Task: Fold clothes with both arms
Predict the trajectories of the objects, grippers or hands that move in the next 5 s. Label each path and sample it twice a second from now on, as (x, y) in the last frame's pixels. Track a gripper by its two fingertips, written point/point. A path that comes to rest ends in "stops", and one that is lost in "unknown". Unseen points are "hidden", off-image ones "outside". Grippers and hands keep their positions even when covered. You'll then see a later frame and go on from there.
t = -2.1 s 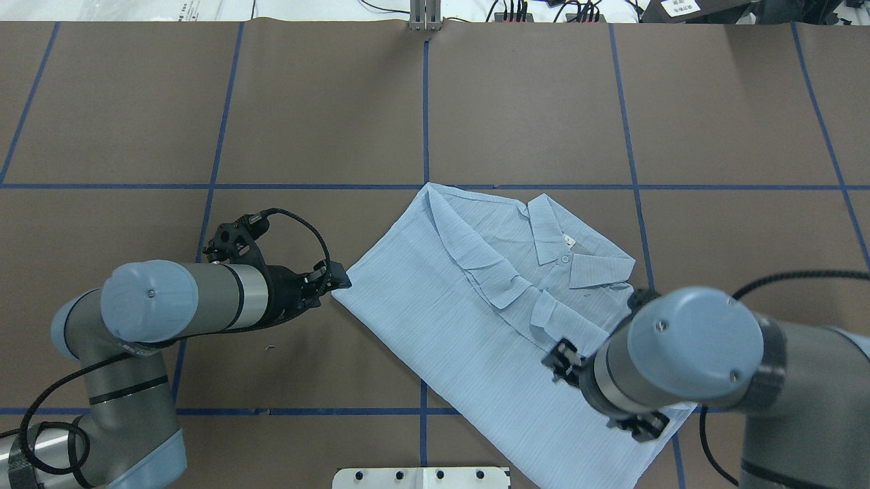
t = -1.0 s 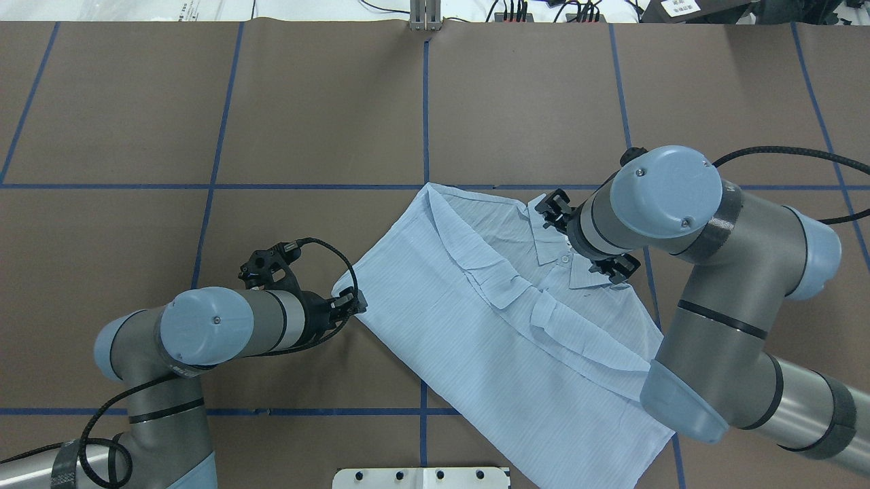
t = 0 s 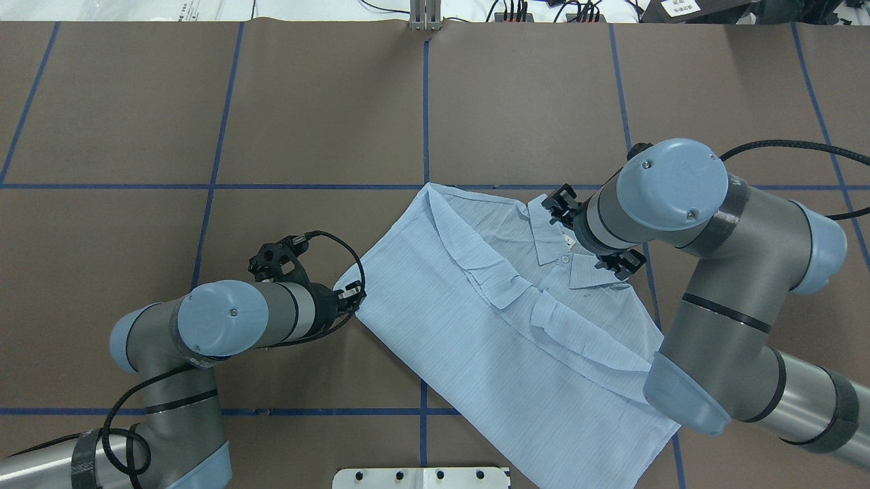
light blue shirt: (517, 326) (485, 297) (421, 237) (415, 230) stops
robot's left gripper: (353, 297)/(353, 297) (338, 199)/(339, 199) (342, 93)/(342, 92) (338, 74)/(358, 62) (287, 85)/(310, 72) (235, 113)/(259, 101) (227, 124)/(251, 112) (225, 129)/(249, 117) stops
robot's right gripper: (557, 222)/(599, 261) (559, 223)/(601, 262) (556, 225)/(598, 263) (530, 236)/(574, 273) (473, 258)/(525, 279) (428, 299)/(482, 291) (421, 313)/(469, 292) (432, 327)/(475, 299) (434, 339)/(475, 310) (436, 341)/(478, 311) (459, 342)/(501, 312)

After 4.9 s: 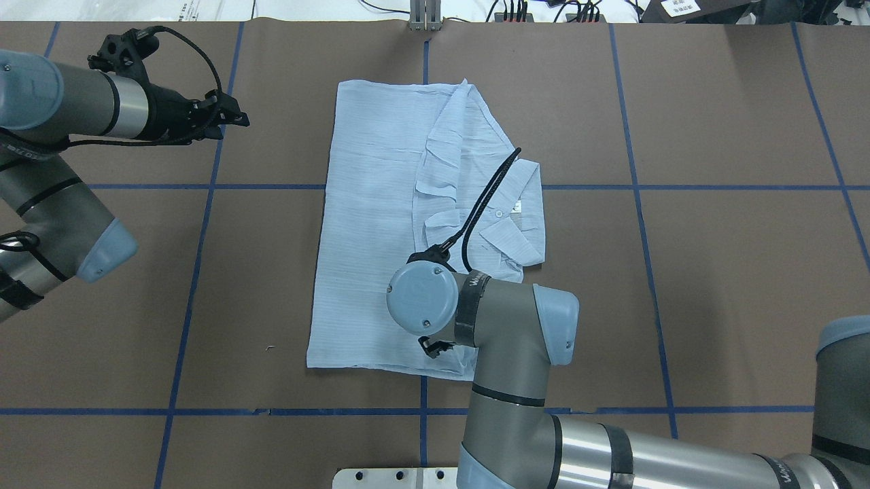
robot's right gripper: (454, 342)/(495, 312) (492, 334)/(533, 304) (552, 320)/(593, 286) (519, 295)/(563, 264) (468, 274)/(513, 249) (467, 271)/(510, 248) (503, 246)/(545, 222) (521, 243)/(570, 228) (472, 271)/(517, 298) (463, 303)/(493, 348) (461, 333)/(484, 380)

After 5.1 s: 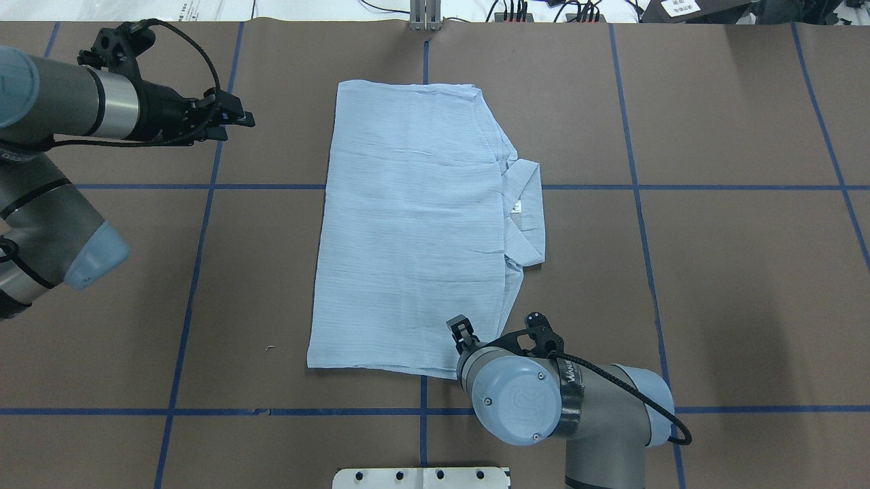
robot's left gripper: (228, 134)/(253, 121) (229, 132)/(254, 119) (229, 132)/(254, 119) (229, 131)/(254, 118) (229, 131)/(254, 118) (229, 132)/(254, 118) (257, 169)/(282, 153) (324, 283)/(349, 265) (322, 351)/(348, 334) (321, 362)/(347, 345) (323, 367)/(347, 352)
robot's right gripper: (460, 335)/(484, 381) (461, 341)/(484, 385) (462, 339)/(483, 380) (461, 339)/(483, 380) (458, 344)/(473, 373) (458, 348)/(458, 349) (462, 339)/(463, 339) (477, 340)/(478, 340) (480, 345)/(480, 346) stops

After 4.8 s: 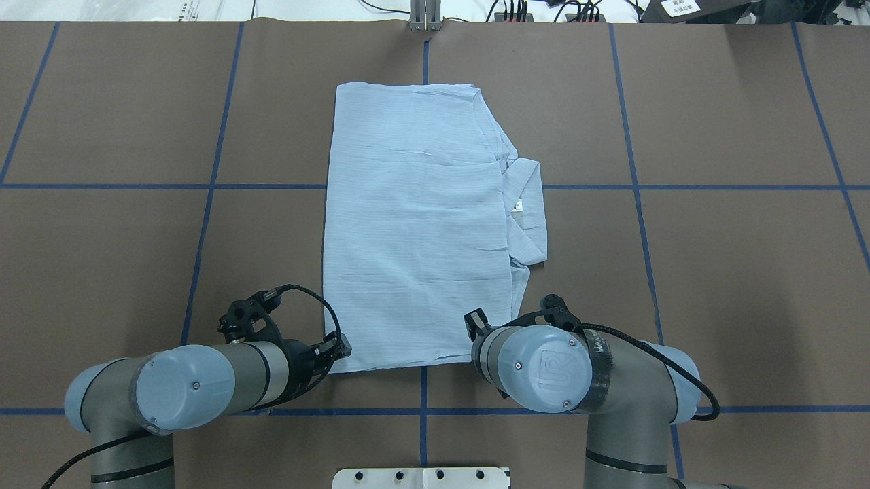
light blue shirt: (424, 225) (424, 225) (424, 226) (427, 232) (429, 233) (428, 225) (427, 217) (427, 209) (426, 202) (426, 196) (426, 194)
robot's left gripper: (322, 365)/(347, 349) (324, 368)/(346, 354) (331, 364)/(338, 360) (339, 362)/(340, 362) (343, 363)/(343, 363) (346, 327)/(346, 327) (353, 216)/(353, 215) (340, 158)/(340, 158) (340, 148)/(340, 148) (335, 129)/(335, 129) (330, 122)/(331, 122)
robot's right gripper: (480, 348)/(480, 349) (481, 349)/(481, 350) (480, 350)/(481, 351) (480, 351)/(481, 352) (489, 365)/(490, 366) (493, 313)/(494, 314) (476, 215)/(477, 216) (461, 158)/(461, 158) (469, 150)/(470, 151) (469, 138)/(469, 139) (463, 133)/(464, 134)

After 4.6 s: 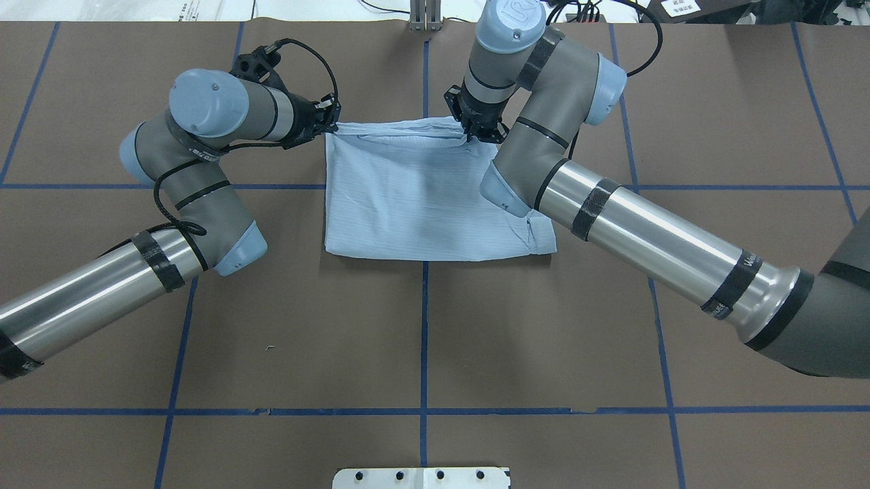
robot's left gripper: (334, 127)/(334, 127) (325, 120)/(329, 117) (300, 112)/(327, 96) (262, 117)/(293, 111) (128, 98)/(159, 105) outside/(25, 126) outside outside outside outside outside
robot's right gripper: (469, 137)/(469, 138) (456, 125)/(470, 136) (474, 94)/(510, 119) (555, 103)/(597, 121) (679, 118)/(724, 132) (829, 134)/outside outside outside outside outside outside

